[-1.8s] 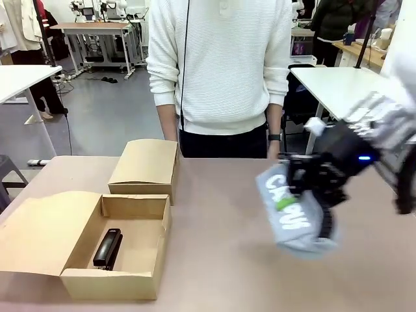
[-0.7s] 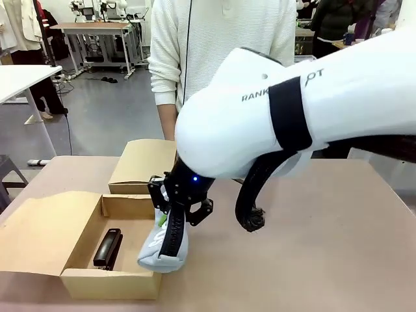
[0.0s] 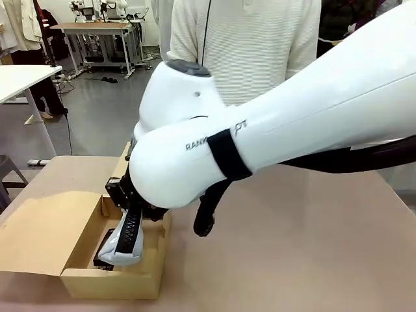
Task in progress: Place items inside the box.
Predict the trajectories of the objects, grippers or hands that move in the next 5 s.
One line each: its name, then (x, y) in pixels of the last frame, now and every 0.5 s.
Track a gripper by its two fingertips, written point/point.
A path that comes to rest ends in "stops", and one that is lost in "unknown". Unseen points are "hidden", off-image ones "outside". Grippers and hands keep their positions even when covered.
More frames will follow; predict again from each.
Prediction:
gray zippered pencil case: (127, 233) (132, 238) (135, 242) (136, 241) (138, 240) stops
robot's right gripper: (131, 221)/(127, 219) (134, 232)/(130, 231) (139, 240)/(136, 239) (154, 239)/(119, 230) (148, 238)/(121, 230) (147, 233)/(111, 223) (164, 212)/(122, 198) (174, 213)/(132, 196) (193, 164)/(159, 129) (336, 143)/(334, 89) (403, 179)/outside

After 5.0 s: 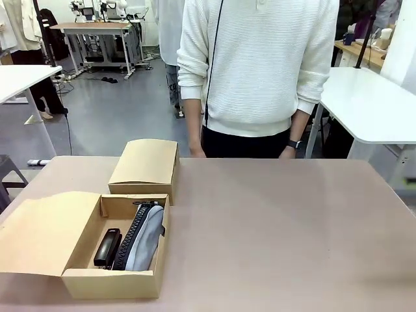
robot's left gripper: outside outside outside outside outside outside outside outside outside/(7, 221) (14, 259)/(30, 229) (24, 241)/(40, 211)

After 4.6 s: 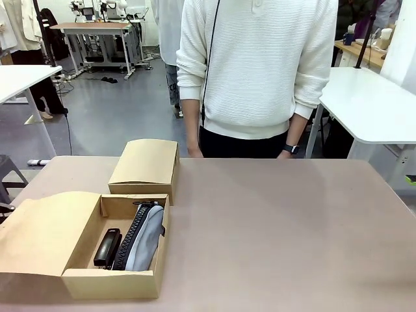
cardboard box with hinged lid: (90, 244) (94, 239) (98, 234) (103, 229) (116, 240) (119, 242) stops
robot's left gripper: (17, 257)/(33, 227) (24, 236)/(41, 206) (36, 223)/(52, 190) (72, 200)/(86, 169) (122, 221)/(133, 192) (144, 229)/(154, 200) (145, 230)/(155, 201) (104, 195)/(116, 172) (88, 187)/(101, 168) (88, 187)/(101, 168) (70, 171)/(84, 164)

